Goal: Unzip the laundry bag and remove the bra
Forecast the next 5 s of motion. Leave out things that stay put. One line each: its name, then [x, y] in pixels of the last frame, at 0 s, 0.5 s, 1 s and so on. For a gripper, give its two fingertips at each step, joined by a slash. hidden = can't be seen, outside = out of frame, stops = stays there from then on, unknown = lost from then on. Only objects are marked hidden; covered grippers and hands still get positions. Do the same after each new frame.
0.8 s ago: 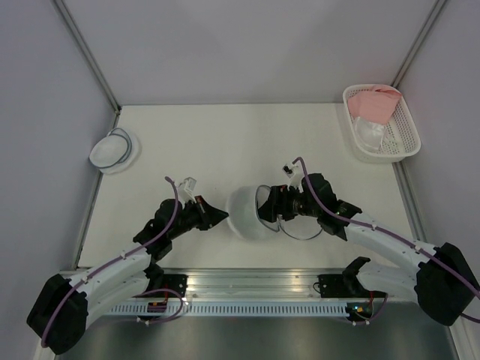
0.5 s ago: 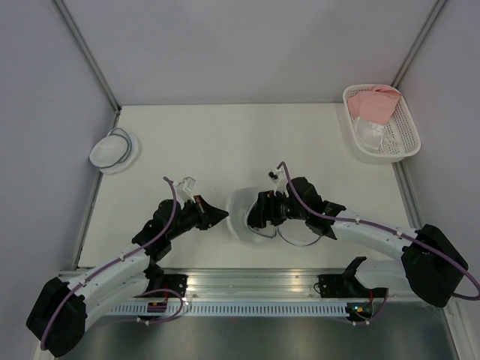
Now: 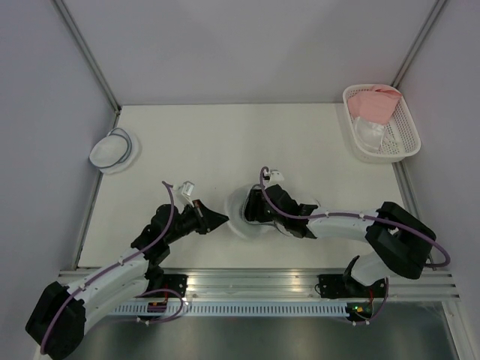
white mesh laundry bag: [265, 212] [262, 210] [266, 228] [271, 238] [271, 236] [271, 236] [273, 236] [273, 236] [273, 236] [269, 234] [259, 228]
black bra: [253, 208] [253, 205] [254, 214] [286, 196] [341, 142] [363, 98] [379, 103] [382, 118] [382, 128] [387, 128] [387, 128]
robot's left gripper: [228, 217]/[228, 217] [226, 217]/[226, 217] [224, 219]/[224, 219] [223, 220]/[223, 220] [223, 221]/[223, 221] [224, 221]/[224, 221] [224, 223]/[224, 223] [225, 223]/[225, 223] [225, 221]/[225, 221] [221, 219]/[221, 219] [207, 219]/[207, 219]
robot's right gripper: [244, 210]/[258, 208] [253, 205]/[253, 205] [254, 226]/[254, 226] [296, 187]/[296, 187] [360, 141]/[360, 141] [381, 75]/[381, 75] [401, 89]/[401, 89] [392, 121]/[392, 121] [350, 109]/[370, 116] [333, 136]/[355, 145] [298, 213]/[321, 217]

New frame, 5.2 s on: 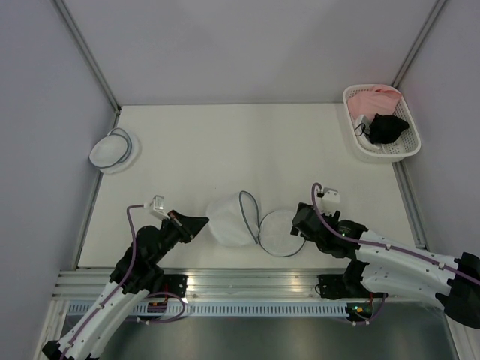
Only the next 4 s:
white mesh laundry bag: [253, 224] [253, 224] [271, 209] [278, 180] [270, 175] [257, 194] stops
robot's left gripper: [207, 218]/[207, 218] [207, 218]/[207, 218] [210, 225]/[214, 223] [206, 227]/[216, 223] [197, 224]/[208, 220] [182, 225]/[195, 217] [204, 214]/[218, 210] [239, 197]/[259, 199] [242, 195]/[267, 198]
robot's right gripper: [295, 224]/[317, 228] [294, 237]/[301, 240] [317, 208]/[317, 208] [319, 178]/[319, 178] [281, 177]/[281, 177] [265, 215]/[282, 208] [269, 208]/[301, 202] [287, 216]/[317, 215] [292, 219]/[321, 219]

